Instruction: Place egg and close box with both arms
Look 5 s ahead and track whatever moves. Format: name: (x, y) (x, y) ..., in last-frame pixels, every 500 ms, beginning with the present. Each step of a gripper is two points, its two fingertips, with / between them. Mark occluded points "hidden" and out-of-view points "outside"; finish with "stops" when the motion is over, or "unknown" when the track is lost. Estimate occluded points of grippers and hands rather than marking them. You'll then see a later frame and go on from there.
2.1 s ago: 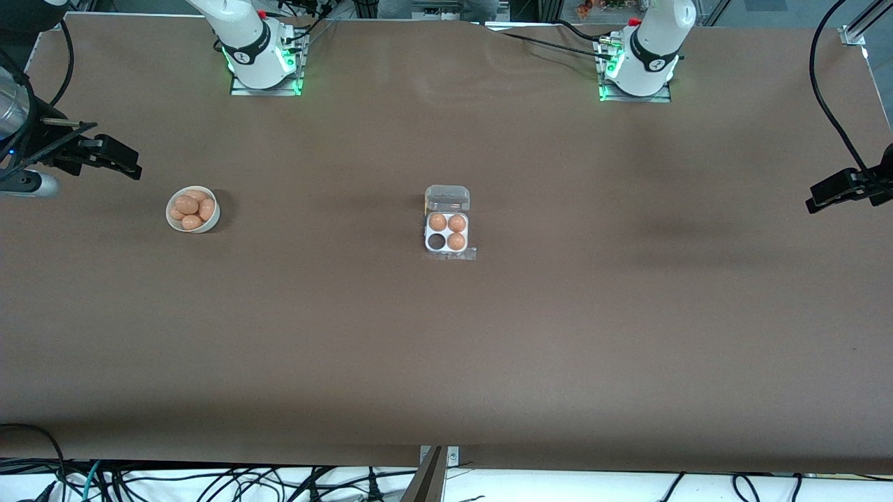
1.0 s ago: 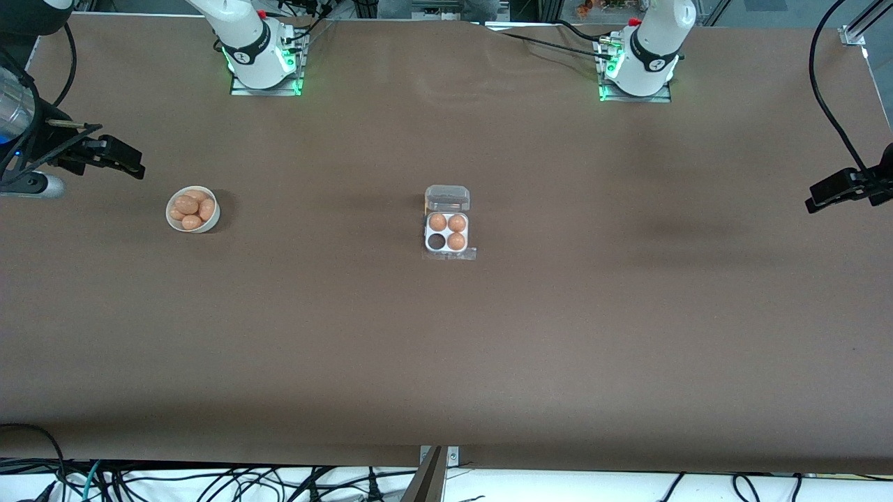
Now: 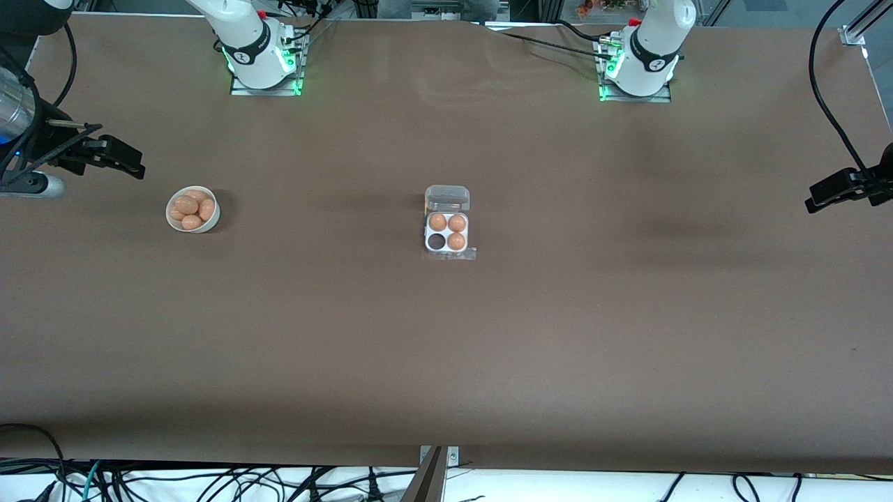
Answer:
robot's right gripper: (86, 170)/(140, 174) (86, 170)/(140, 174) (86, 170)/(140, 174) (86, 171)/(140, 174) (90, 184)/(140, 189) (125, 191)/(167, 194) (145, 197)/(184, 198) (163, 208)/(200, 206) (164, 207)/(200, 204) (171, 208)/(197, 206) (176, 207)/(197, 206)

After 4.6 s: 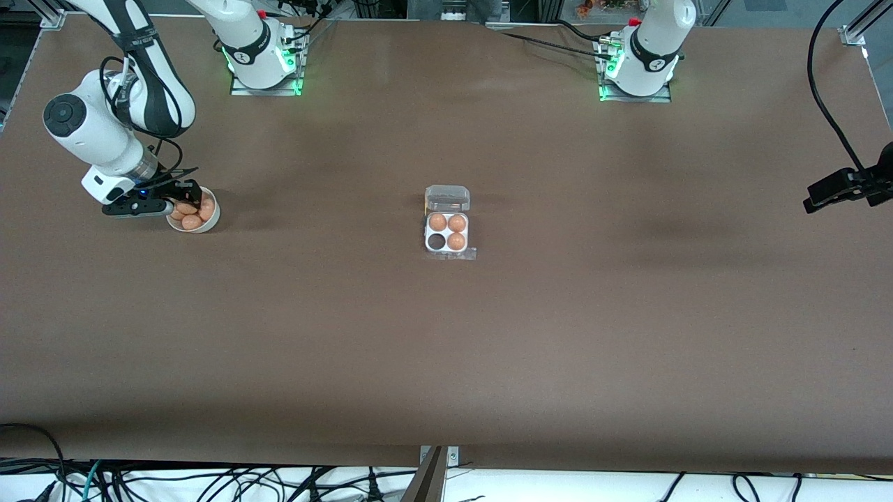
brown egg: (187, 205) (187, 205) (185, 207) (196, 212) (254, 224) (344, 239) (412, 243) (437, 244) stops
robot's left gripper: (809, 207)/(867, 200) (809, 207)/(867, 200) (809, 207)/(867, 200) (807, 207)/(865, 200) (803, 205)/(862, 199) (803, 205)/(861, 199) (800, 206)/(859, 199) (796, 206)/(855, 200) (794, 207)/(852, 201) (787, 207)/(845, 202) (784, 208)/(841, 204)
robot's right gripper: (172, 208)/(197, 206) (178, 208)/(197, 206) (178, 208)/(196, 206) (185, 212)/(203, 211) (241, 225)/(260, 227) (338, 235)/(357, 241) (406, 237)/(423, 246) (430, 237)/(446, 247) stops

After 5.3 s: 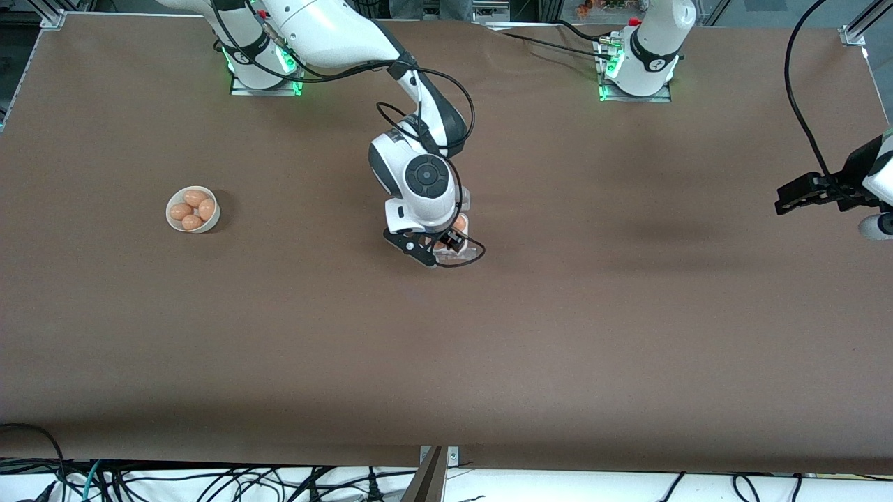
robot's left gripper: (780, 209)/(837, 205) (732, 203)/(789, 205) (650, 186)/(679, 191) (566, 163)/(569, 163) (515, 147)/(515, 147) (462, 149)/(463, 149) (452, 154)/(454, 154) (448, 164)/(449, 164) (449, 170)/(450, 170) (450, 179)/(451, 179) (446, 190)/(447, 190)
robot's right gripper: (422, 229)/(448, 246) (398, 247)/(431, 264) (327, 271)/(364, 285) (239, 282)/(281, 291) (120, 248)/(171, 253) (79, 190)/(134, 195) (76, 186)/(130, 192) (84, 188)/(137, 194) stops

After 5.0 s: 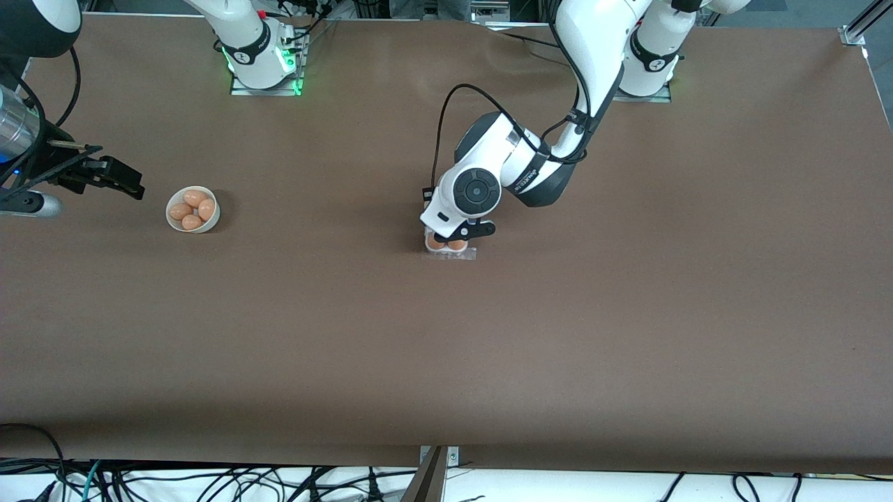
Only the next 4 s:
robot's left gripper: (446, 190)/(447, 190) (450, 208)/(452, 208) (492, 254)/(509, 251) (610, 290)/(654, 282) (692, 295)/(746, 287) (784, 283)/(840, 272) (815, 228)/(870, 218) (770, 185)/(825, 181) (790, 180)/(849, 174)

